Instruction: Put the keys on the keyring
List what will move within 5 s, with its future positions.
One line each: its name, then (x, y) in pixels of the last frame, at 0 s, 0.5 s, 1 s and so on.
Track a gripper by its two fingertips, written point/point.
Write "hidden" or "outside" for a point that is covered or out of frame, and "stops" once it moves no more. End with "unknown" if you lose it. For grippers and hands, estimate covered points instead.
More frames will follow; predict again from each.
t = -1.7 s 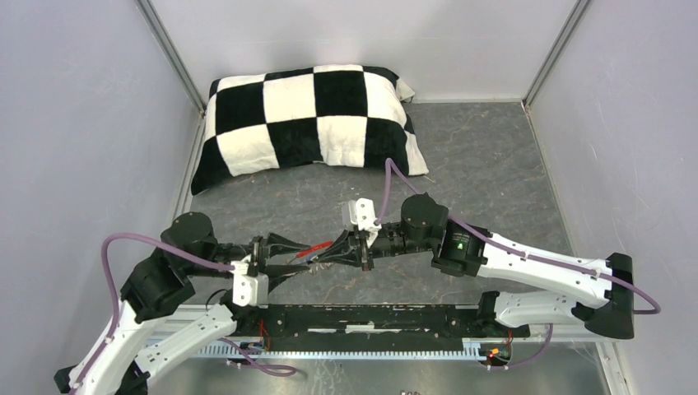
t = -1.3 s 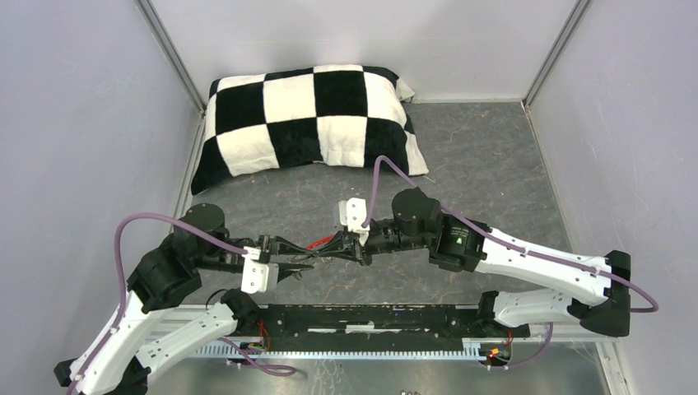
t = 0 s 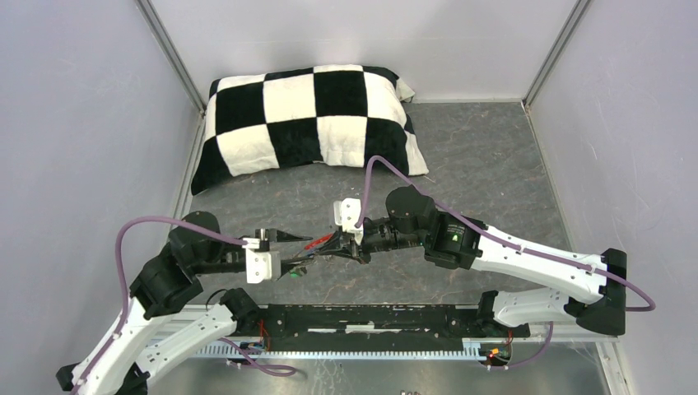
robot's left gripper: (314, 239)/(315, 256) (321, 248)/(321, 253) (320, 252)/(320, 252) (320, 253)/(320, 253) (319, 252)/(319, 252) (319, 253)/(319, 253) (318, 248)/(317, 261) (315, 246)/(314, 259) (314, 246)/(313, 258) (312, 241)/(312, 256) (313, 253)/(312, 262)

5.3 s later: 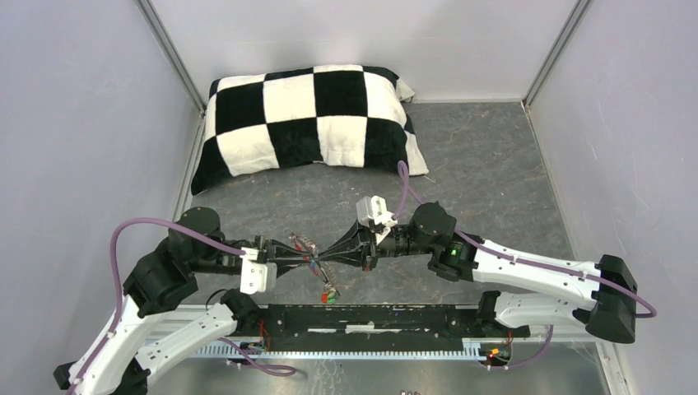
red-handled keyring with tagged keys: (314, 264) (317, 264) (319, 259) (319, 255) (326, 256) (340, 258) (352, 260) stops
robot's left gripper: (313, 256)/(313, 260) (312, 259)/(312, 259) (311, 262)/(311, 262) (311, 254)/(310, 266) (316, 225)/(318, 258) (312, 201)/(326, 237) (271, 177)/(300, 196) (232, 172)/(261, 175) (251, 195)/(276, 198) (252, 183)/(278, 185) (253, 184)/(279, 185)
robot's right gripper: (318, 254)/(318, 254) (318, 254)/(318, 254) (317, 250)/(317, 250) (317, 250)/(317, 250) (326, 246)/(326, 246) (337, 247)/(337, 247) (369, 247)/(371, 241) (426, 217)/(456, 208) (475, 202)/(507, 207) (473, 199)/(505, 201) (474, 196)/(505, 198)

